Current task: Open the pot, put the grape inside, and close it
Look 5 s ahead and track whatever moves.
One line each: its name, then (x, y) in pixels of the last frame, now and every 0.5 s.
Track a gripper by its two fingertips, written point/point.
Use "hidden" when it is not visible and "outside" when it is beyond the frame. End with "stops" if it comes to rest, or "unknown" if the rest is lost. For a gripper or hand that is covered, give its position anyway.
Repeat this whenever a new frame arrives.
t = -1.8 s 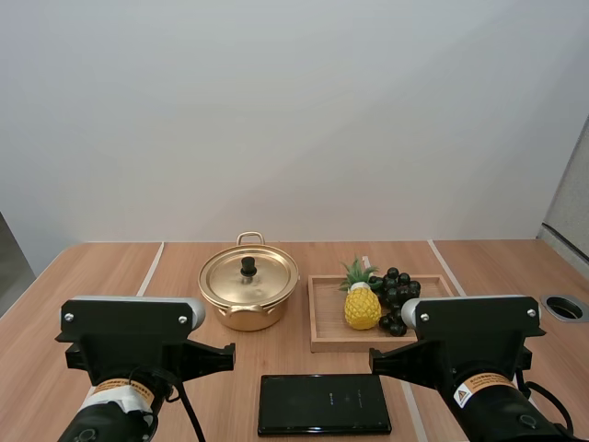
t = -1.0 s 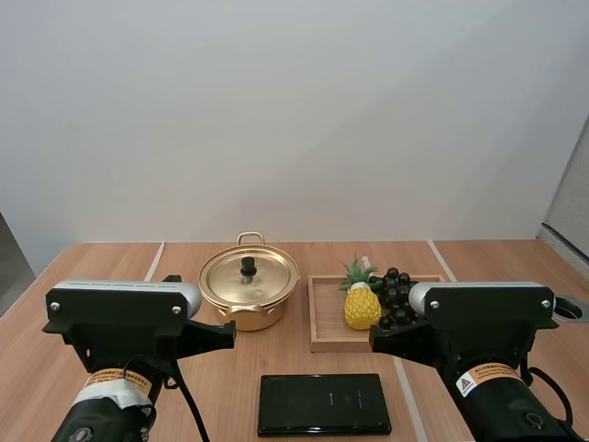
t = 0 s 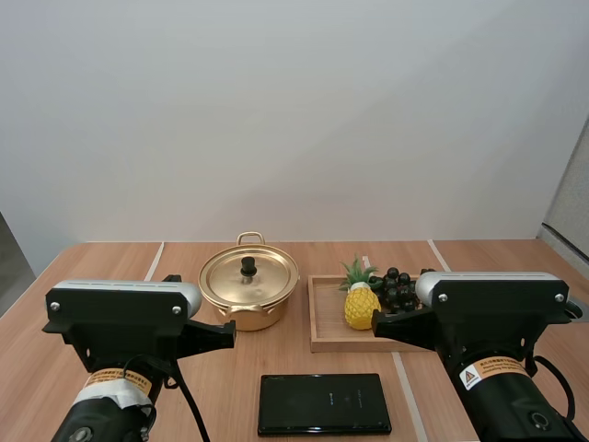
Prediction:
robot's left gripper: (175, 283)/(175, 283) (175, 282)/(175, 282) (151, 200)/(151, 200) outside outside outside (204, 103)/(204, 103) (216, 148)/(216, 148) (224, 179)/(224, 179) (212, 187)/(224, 188) (194, 186)/(238, 192)
robot's right gripper: (430, 277)/(430, 277) (430, 277)/(430, 277) (482, 156)/(482, 156) outside outside (456, 51)/(456, 51) (437, 136)/(437, 136) (428, 206)/(428, 206) (427, 207)/(427, 207) (428, 207)/(434, 207) (398, 208)/(449, 208)

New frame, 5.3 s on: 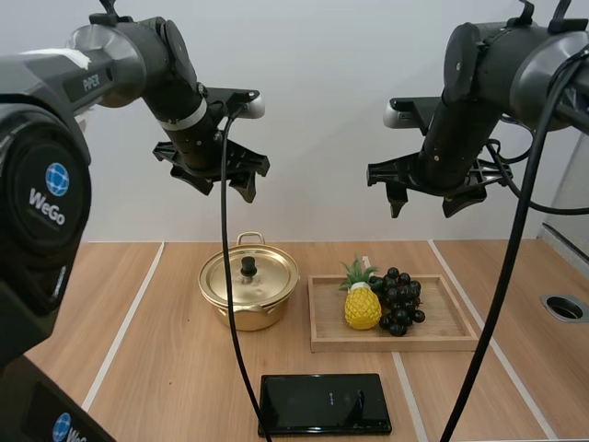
gold pot lid with black knob: (248, 275) (248, 275) (248, 275) (248, 275) (248, 275) (249, 275) (250, 273) (247, 249) (242, 197) hidden hidden
robot's left gripper: (211, 189)/(252, 196) (221, 210)/(257, 220) (231, 234)/(265, 241) (233, 254)/(265, 263) (233, 256)/(264, 266) (251, 261)/(263, 264) (251, 262)/(264, 264) (248, 224)/(261, 226) (239, 154)/(254, 158) outside outside

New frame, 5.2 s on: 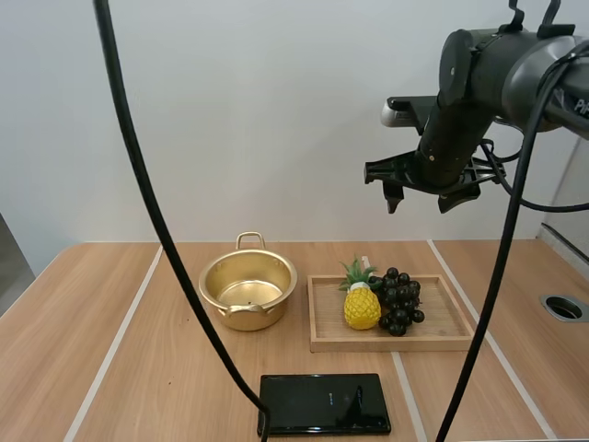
bunch of dark grapes: (398, 300) (398, 300) (398, 300) (401, 301) (401, 295) (404, 259) (413, 178) (420, 70) (369, 63) (272, 133) (237, 198)
yellow toy pineapple: (361, 298) (361, 298) (361, 299) (360, 300) (356, 300) (343, 301) (330, 301) stops
robot's right gripper: (391, 206)/(441, 207) (383, 251)/(428, 251) (388, 283)/(431, 281) (386, 306)/(428, 303) (396, 315)/(420, 314) (400, 262)/(424, 262) (408, 181)/(434, 180) (422, 81)/(453, 77) (366, 35)/(395, 32) (275, 159)/(293, 148) (230, 215)/(245, 204)

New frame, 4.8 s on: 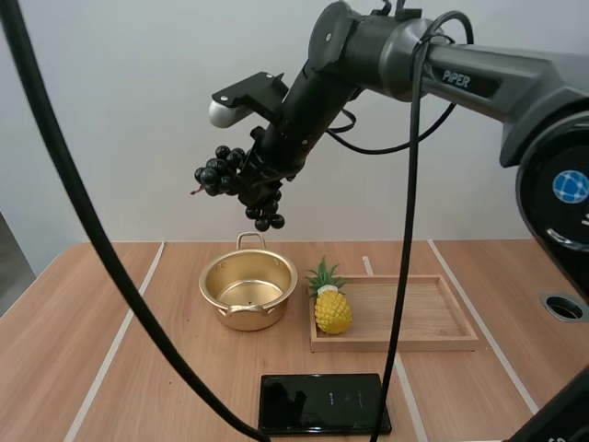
bunch of dark grapes: (240, 185) (233, 216) (240, 248) (254, 274) (252, 277) (251, 282) stops
robot's right gripper: (241, 202)/(256, 190) (236, 229)/(251, 219) (243, 259)/(258, 250) (262, 287)/(276, 278) (261, 289)/(276, 280) (257, 296)/(272, 287) (259, 299)/(273, 291) (235, 300)/(267, 288) (221, 248)/(253, 236) (244, 178)/(279, 162) (347, 43)/(396, 40)

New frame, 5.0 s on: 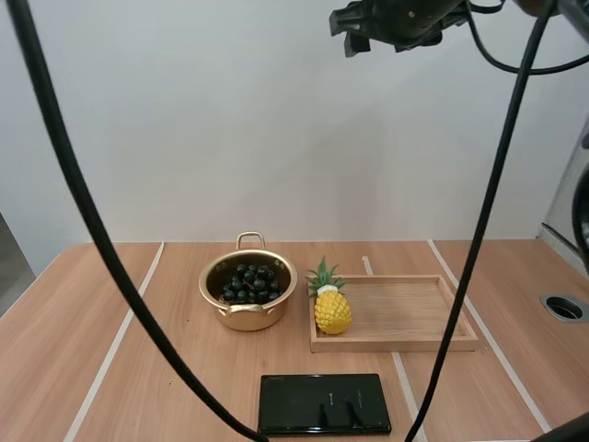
gold pot lid with black knob: hidden hidden hidden (214, 129) (237, 203) (240, 240) (245, 266) (248, 275) stops
robot's left gripper: outside outside outside (212, 112)/(231, 115) (234, 181)/(250, 183) (239, 218)/(254, 220) (245, 250)/(259, 252) (246, 256)/(260, 258) (246, 257)/(260, 259) (235, 257)/(271, 262) (233, 251)/(268, 256)
robot's right gripper: (347, 43)/(396, 40) (418, 12)/(433, 14) (433, 10)/(433, 10) outside outside outside stops

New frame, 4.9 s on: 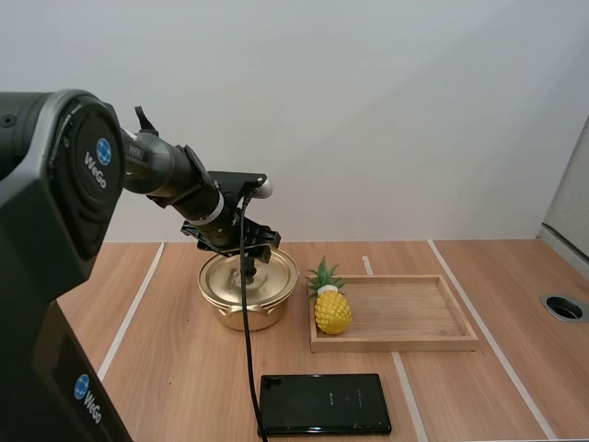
robot's left gripper: (233, 252)/(269, 257) (227, 155)/(265, 162) outside outside outside outside outside outside (109, 118)/(109, 118) (157, 216)/(157, 216) (177, 246)/(177, 246)
robot's right gripper: outside outside outside outside outside outside outside outside (451, 218)/(451, 218) (435, 269)/(435, 269) (429, 288)/(429, 288)

